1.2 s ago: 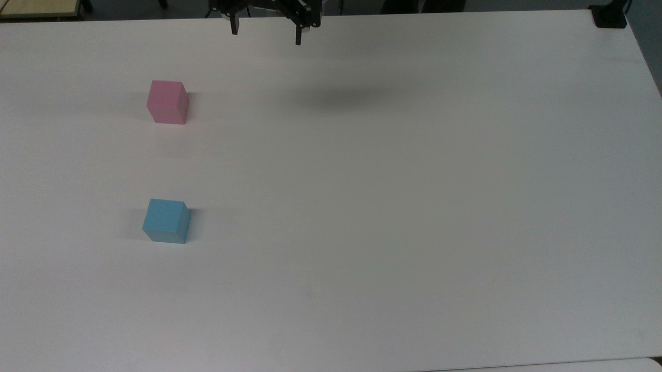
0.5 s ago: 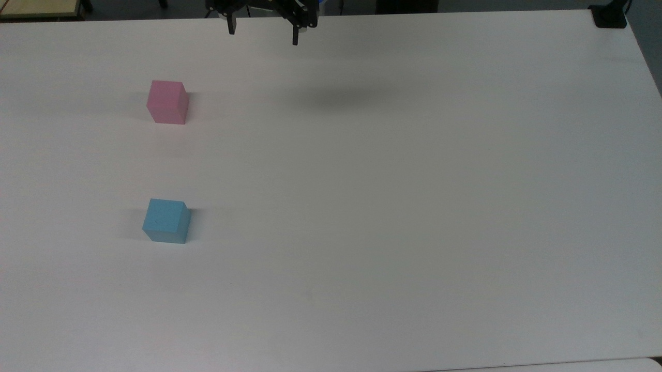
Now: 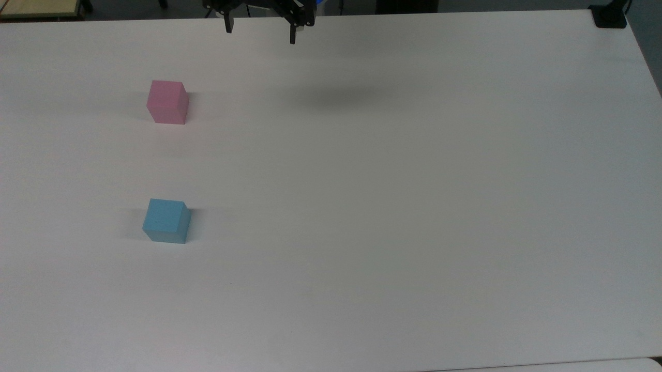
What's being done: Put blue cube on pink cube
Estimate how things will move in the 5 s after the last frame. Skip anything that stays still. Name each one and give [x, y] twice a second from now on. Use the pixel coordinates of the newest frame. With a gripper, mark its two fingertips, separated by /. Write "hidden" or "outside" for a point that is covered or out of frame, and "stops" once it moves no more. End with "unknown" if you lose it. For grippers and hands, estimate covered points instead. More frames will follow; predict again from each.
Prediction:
blue cube: [167, 220] [167, 220] [167, 220] [167, 220] [167, 220] [167, 220] [167, 220] [167, 221] [155, 214] [128, 183] [112, 141]
gripper: [232, 28]/[290, 38] [231, 29]/[288, 38] [203, 56]/[262, 67] [156, 133]/[214, 148] [131, 174]/[183, 192] [140, 202]/[189, 214] [142, 214]/[189, 224] [150, 218]/[183, 225] [143, 217]/[174, 224] [113, 179]/[147, 187] [98, 140]/[133, 148]

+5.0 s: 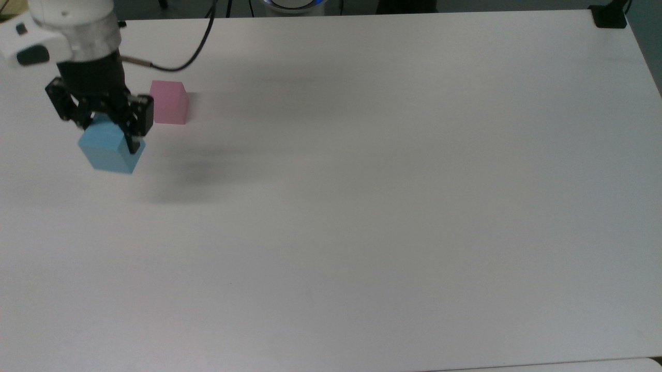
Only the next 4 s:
blue cube: [112, 144] [133, 69] [152, 48] [158, 60] [158, 74] [156, 84] stops
gripper: [98, 142]/[133, 150] [119, 71]/[153, 77] [137, 48]/[170, 53] [146, 62]/[177, 66] [143, 75]/[173, 80] [143, 86]/[173, 90] [128, 78]/[174, 86] [110, 49]/[160, 59] [112, 0]/[169, 9]

